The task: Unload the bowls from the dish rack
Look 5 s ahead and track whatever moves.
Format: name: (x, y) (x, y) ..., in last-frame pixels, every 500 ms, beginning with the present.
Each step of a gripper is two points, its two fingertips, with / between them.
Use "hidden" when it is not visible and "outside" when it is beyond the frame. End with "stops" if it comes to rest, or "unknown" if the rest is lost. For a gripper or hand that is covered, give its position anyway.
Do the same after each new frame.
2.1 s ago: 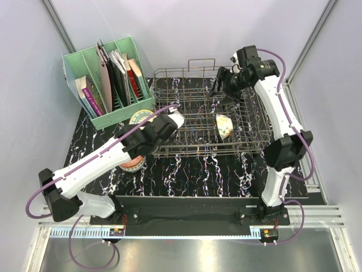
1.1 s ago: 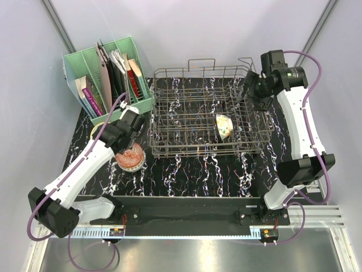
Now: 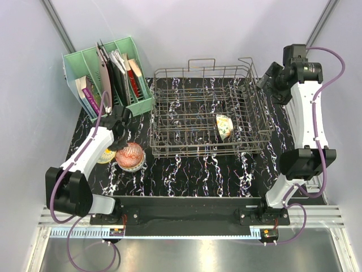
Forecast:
white bowl with orange flowers: (224, 126) (224, 126) (224, 126) (224, 126) (224, 126) (224, 126) (224, 126) (218, 126) (206, 124) stops
wire dish rack: (209, 111) (209, 111) (209, 111) (209, 111) (209, 111) (209, 111) (209, 111) (204, 110) (196, 107) stops
robot's left gripper: (116, 150)/(116, 150) (115, 151)/(115, 151) (113, 150)/(113, 150) (113, 153)/(113, 153) (112, 156)/(112, 156) (108, 157)/(116, 155) (102, 133)/(111, 129) (148, 103)/(158, 100) (156, 114)/(166, 112) (130, 114)/(142, 110) (126, 116)/(137, 114)
robot's right gripper: (259, 90)/(274, 101) (254, 103)/(269, 113) (251, 105)/(266, 114) (251, 104)/(265, 114) (251, 103)/(265, 113) (250, 104)/(264, 113) (249, 105)/(263, 114) (245, 101)/(260, 109) (236, 91)/(252, 97) (241, 95)/(257, 103) (240, 110)/(253, 117)

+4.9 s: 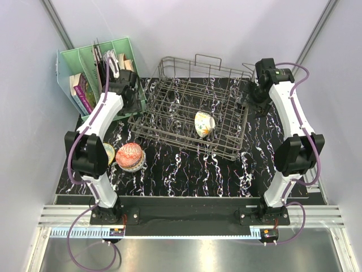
white bowl with orange flowers: (204, 124) (208, 125) (213, 122) (214, 121) (214, 121) (214, 121) (214, 121) (214, 121) (214, 121) (215, 121) (218, 122)
wire dish rack: (195, 107) (198, 108) (201, 106) stops
robot's left gripper: (125, 115)/(137, 112) (138, 118)/(139, 118) (144, 124)/(144, 123) (142, 127)/(145, 127) (130, 121)/(142, 118) (130, 124)/(142, 120) (133, 128)/(145, 124) (134, 130)/(146, 126) (135, 134)/(147, 130) stops
robot's right gripper: (239, 109)/(254, 117) (251, 113)/(251, 113) (255, 107)/(255, 107) (244, 93)/(258, 100) (244, 70)/(256, 77) (209, 108)/(223, 111) (201, 109)/(215, 112) (207, 112)/(221, 113) (206, 112)/(220, 112) (206, 117)/(220, 116) (218, 121)/(227, 120)

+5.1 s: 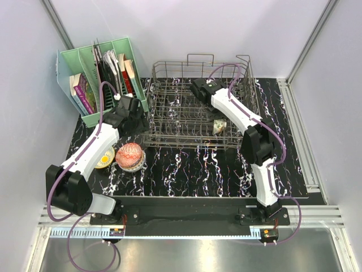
white bowl with orange flowers: (218, 122) (219, 121) (222, 116) (217, 103) (211, 91) (192, 97) (162, 107) (154, 115) (156, 118) stops
robot's left gripper: (136, 132)/(148, 129) (137, 132)/(149, 129) (138, 133)/(149, 129) (139, 133)/(150, 129) (135, 129)/(148, 124) (120, 111)/(133, 103) (91, 127)/(103, 115) (108, 121)/(121, 112) (132, 115)/(145, 109) (142, 121)/(152, 117) (149, 119)/(149, 118)
robot's right gripper: (219, 121)/(227, 120) (231, 121)/(231, 121) (234, 115)/(234, 115) (232, 104)/(232, 104) (225, 93)/(225, 93) (211, 100)/(211, 100) (171, 111)/(171, 111) (165, 115)/(165, 115) (168, 121)/(168, 121) (167, 118)/(167, 118) (168, 117)/(168, 117)

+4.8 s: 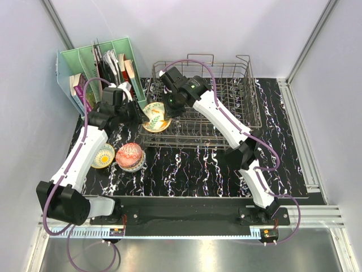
white bowl with orange flowers: (157, 117) (158, 116) (160, 115) (162, 112) (154, 112) (128, 123) (106, 134) (104, 144) (101, 152) stops
robot's left gripper: (146, 120)/(149, 119) (150, 118)/(150, 118) (152, 118)/(152, 118) (153, 113)/(153, 113) (143, 115)/(143, 115) (109, 126)/(110, 126) (96, 144)/(97, 144) (93, 155)/(94, 155) (94, 161)/(94, 161) (99, 161)/(99, 161) (97, 164)/(101, 157)
robot's right gripper: (167, 118)/(167, 118) (169, 117)/(169, 117) (166, 117)/(170, 116) (161, 113)/(173, 111) (169, 105)/(182, 103) (199, 108)/(212, 110) (208, 113)/(221, 114) (213, 117)/(226, 119) stops

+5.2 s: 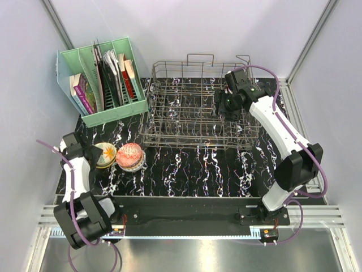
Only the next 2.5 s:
robot's left gripper: (96, 164)/(100, 154) (95, 164)/(102, 151) (85, 157)/(93, 143) (78, 152)/(87, 138) (131, 103)/(144, 96) (145, 111)/(160, 107)
robot's right gripper: (212, 117)/(225, 120) (212, 117)/(225, 120) (212, 117)/(225, 120) (211, 118)/(224, 121) (211, 98)/(223, 102) (238, 86)/(250, 94)

